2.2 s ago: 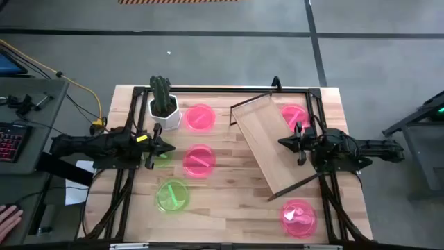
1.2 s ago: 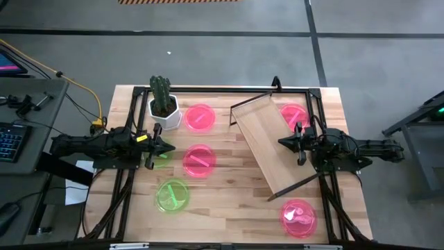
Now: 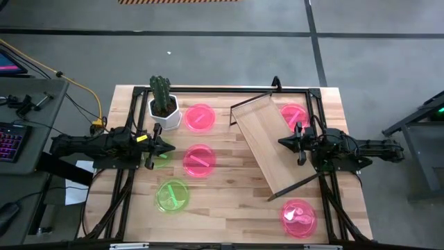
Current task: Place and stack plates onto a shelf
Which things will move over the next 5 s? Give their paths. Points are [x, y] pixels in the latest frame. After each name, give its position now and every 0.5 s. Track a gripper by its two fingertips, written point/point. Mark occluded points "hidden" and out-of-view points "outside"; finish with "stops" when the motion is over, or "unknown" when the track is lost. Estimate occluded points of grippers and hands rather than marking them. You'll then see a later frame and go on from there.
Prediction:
robot's right gripper: [278, 141]/[278, 141] [278, 141]/[278, 141] [278, 141]/[278, 141] [278, 141]/[278, 141] [278, 141]/[278, 141] [278, 141]/[278, 141] [278, 141]/[278, 141] [278, 141]/[278, 141] [300, 110]/[300, 110] [316, 81]/[317, 81] [303, 81]/[307, 81]

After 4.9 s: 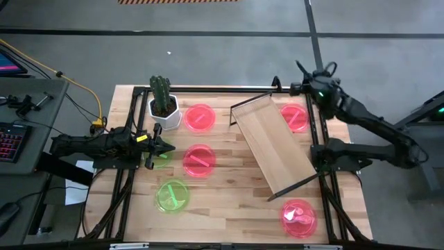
pink plastic plate: [293, 118] [293, 118] [293, 118] [293, 118] [293, 118] [294, 119] [291, 117] [288, 114] stops
robot's right gripper: [304, 76]/[307, 75] [307, 103]/[312, 104] [308, 119]/[313, 121] [307, 125]/[311, 127] [304, 125]/[308, 128] [307, 125]/[307, 126] [304, 121]/[304, 121] [302, 115]/[302, 115] [306, 122]/[306, 122] [304, 118]/[305, 119] [298, 118]/[303, 122]

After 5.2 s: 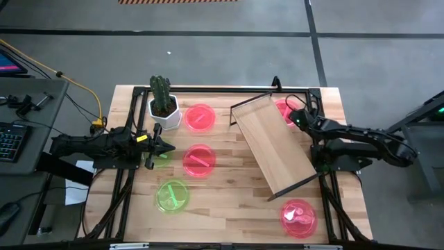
pink plastic plate: [285, 112] [285, 112] [285, 112] [286, 111] [287, 110] [287, 105] [287, 100] [283, 99] [274, 103] [264, 108] [260, 115]
robot's right gripper: [297, 118]/[302, 122] [296, 116]/[300, 120] [296, 115]/[300, 119] [297, 115]/[299, 117] [297, 116]/[297, 116] [296, 109]/[296, 109] [298, 104]/[298, 104] [302, 98]/[302, 98] [299, 85]/[299, 85] [279, 100]/[279, 100] [269, 112]/[269, 112]

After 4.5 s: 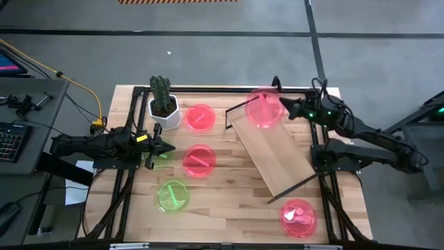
pink plastic plate: [264, 108] [260, 115] [255, 122] stops
robot's left gripper: [175, 149]/[175, 149] [175, 149]/[175, 149] [175, 149]/[175, 149] [175, 149]/[175, 149] [175, 149]/[175, 149] [175, 149]/[175, 149] [167, 133]/[167, 133] [181, 142]/[182, 147] [169, 154]/[174, 158] stops
robot's right gripper: [279, 100]/[279, 100] [269, 112]/[269, 112] [269, 109]/[269, 109] [271, 103]/[273, 103] [256, 120]/[258, 113] [255, 132]/[256, 124] stops

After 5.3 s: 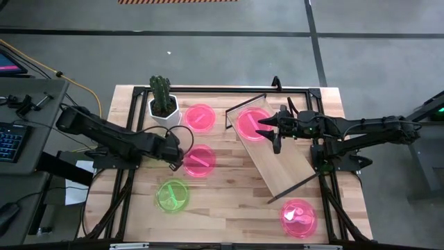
green plastic plate: [159, 148] [177, 137] [221, 135] [255, 147] [277, 159] stops
robot's left gripper: [171, 152]/[171, 152] [185, 148]/[185, 148] [213, 150]/[213, 150] [244, 164]/[244, 164] [261, 170]/[261, 170] [261, 170]/[261, 170] [264, 164]/[261, 167] [229, 151]/[227, 157] [197, 143]/[197, 149] [192, 141]/[192, 147] [192, 139]/[192, 145]
robot's right gripper: [256, 131]/[258, 123] [256, 130]/[258, 122] [263, 104]/[268, 97] [267, 99]/[272, 92] [268, 99]/[273, 92] [268, 99]/[273, 92] [268, 99]/[273, 92] [267, 102]/[272, 95] [267, 107]/[272, 99] [270, 120]/[275, 113] [272, 132]/[273, 123]

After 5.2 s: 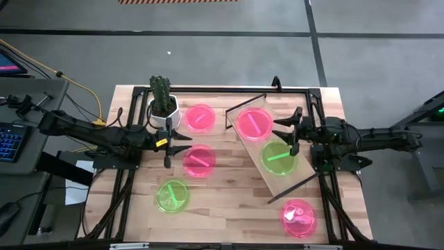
pink plastic plate: [199, 160] [199, 160] [199, 160] [201, 162] [203, 163] [205, 165] [205, 167] [206, 170] [219, 155] [235, 136] [250, 116]
robot's left gripper: [192, 140]/[192, 146] [185, 149]/[186, 153] [178, 148]/[181, 150] [181, 150]/[184, 152] [186, 153]/[189, 155] [188, 154]/[192, 155] [192, 157]/[195, 158] [195, 159]/[196, 159] [195, 150]/[195, 150] [208, 111]/[208, 111] [239, 100]/[239, 100]

